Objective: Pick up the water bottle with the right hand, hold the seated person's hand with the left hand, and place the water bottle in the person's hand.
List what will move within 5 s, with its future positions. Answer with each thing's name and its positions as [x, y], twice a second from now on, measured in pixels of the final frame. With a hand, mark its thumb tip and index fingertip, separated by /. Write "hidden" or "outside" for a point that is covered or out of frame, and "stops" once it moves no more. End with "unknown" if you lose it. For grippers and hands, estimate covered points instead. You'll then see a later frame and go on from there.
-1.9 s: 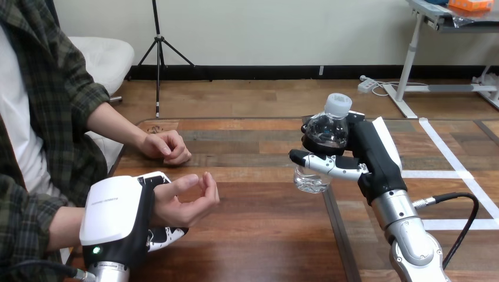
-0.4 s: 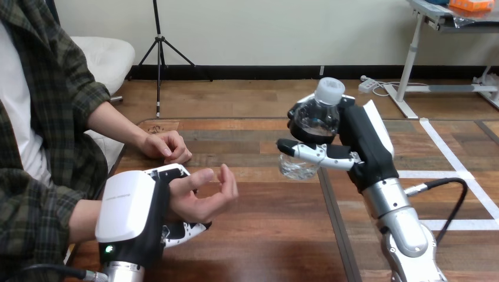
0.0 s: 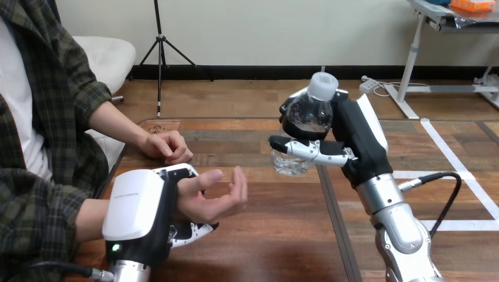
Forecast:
clear plastic water bottle: [305, 125] [300, 118] [299, 118] [298, 117] stops
left robot hand: [218, 225]/[199, 175] [228, 227]/[211, 176] [237, 229]/[221, 178] [235, 235]/[223, 180] [233, 242]/[226, 182] [207, 252]/[207, 190] [187, 260]/[189, 195] [183, 261]/[183, 196] [188, 253]/[184, 194] [196, 237]/[188, 184] [202, 223]/[190, 175]
right robot hand: [269, 140]/[281, 111] [264, 136]/[275, 105] [261, 136]/[273, 105] [260, 134]/[272, 103] [259, 132]/[271, 102] stops
human hand on the right: [221, 174]/[237, 167] [233, 175]/[254, 175] [244, 178]/[271, 181] [252, 178]/[279, 183] [260, 178]/[288, 185] [259, 171]/[286, 180] [256, 175]/[280, 181] [261, 178]/[277, 182] [269, 180]/[277, 182] [272, 175]/[276, 176] [269, 165]/[276, 169]

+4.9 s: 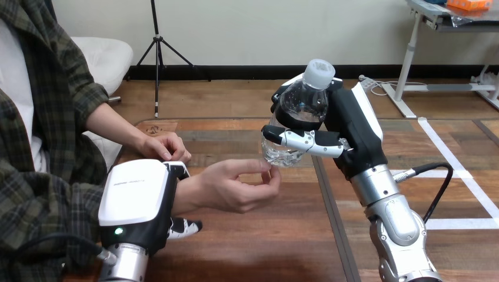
clear plastic water bottle: [299, 114] [299, 114] [299, 114] [299, 115] [299, 115] [299, 115] [298, 119] [295, 126] [292, 131] [290, 136] [288, 142]
left robot hand: [201, 225]/[189, 176] [207, 216]/[193, 172] [209, 212]/[194, 170] [212, 209]/[196, 167] [213, 208]/[197, 167] [215, 209]/[198, 168] [219, 209]/[203, 169] [224, 210]/[209, 170] [227, 212]/[212, 172] [228, 213]/[213, 174] [228, 214]/[215, 176]
right robot hand: [262, 130]/[272, 101] [262, 130]/[272, 101] [262, 131]/[272, 101] [262, 132]/[272, 101] [262, 132]/[272, 101] [262, 132]/[272, 101] [261, 137]/[270, 108] [258, 145]/[266, 118] [254, 153]/[261, 125] [253, 160]/[259, 131] [252, 168]/[258, 136]
human hand on the right: [270, 166]/[274, 168] [268, 161]/[282, 170] [266, 152]/[290, 167] [263, 144]/[296, 164] [261, 141]/[297, 163] [261, 138]/[301, 162] [261, 134]/[306, 165] [261, 130]/[312, 170] [260, 132]/[311, 177] [259, 136]/[305, 183] [258, 140]/[300, 190]

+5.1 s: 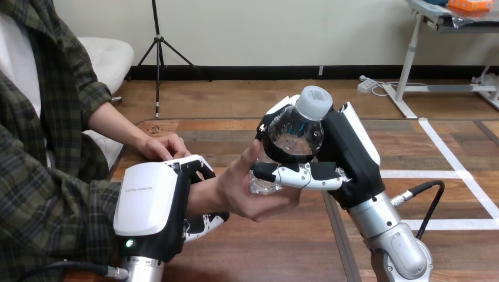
clear plastic water bottle: [288, 143] [287, 143] [285, 142] [283, 141] [280, 140] [276, 143] [275, 144] [274, 145] [269, 152] [260, 158] [251, 160]
left robot hand: [228, 214]/[215, 176] [229, 215]/[215, 177] [229, 215]/[215, 177] [229, 215]/[215, 176] [230, 216]/[215, 175] [231, 224]/[218, 172] [236, 230]/[223, 157] [242, 232]/[224, 140] [248, 232]/[223, 133] [256, 229]/[221, 128] [265, 220]/[217, 120]
right robot hand: [252, 169]/[257, 137] [250, 169]/[255, 137] [249, 168]/[253, 136] [247, 167]/[248, 132] [244, 169]/[242, 114] [244, 169]/[245, 86] [247, 168]/[255, 71] [250, 168]/[260, 66] [251, 169]/[262, 65] [253, 166]/[267, 61] [261, 155]/[279, 53]
human hand on the right: [258, 141]/[299, 191] [257, 142]/[298, 191] [254, 142]/[296, 191] [252, 141]/[295, 191] [251, 140]/[292, 190] [249, 143]/[290, 190] [249, 144]/[288, 190] [248, 146]/[286, 190] [245, 152]/[280, 193] [240, 157]/[270, 194] [233, 159]/[261, 191]

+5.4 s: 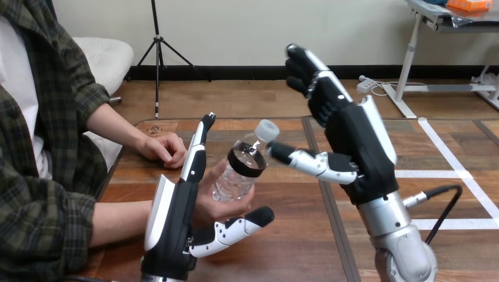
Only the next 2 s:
clear plastic water bottle: [244, 162] [233, 165] [222, 168] [207, 164] [198, 160]
left robot hand: [272, 213]/[213, 115] [261, 208]/[211, 116] [251, 200]/[210, 117] [241, 194]/[209, 118] [233, 192]/[206, 120]
right robot hand: [267, 147]/[288, 47] [287, 137]/[305, 52] [300, 136]/[316, 62] [312, 139]/[319, 78] [315, 144]/[317, 92]
human hand on the left: [170, 160]/[168, 165] [170, 160]/[167, 165] [170, 160]/[166, 165] [168, 164]/[175, 160] [166, 169]/[189, 153]
human hand on the right: [227, 160]/[253, 189] [217, 164]/[242, 191] [203, 167]/[229, 194] [188, 165]/[215, 194] [180, 162]/[207, 192]

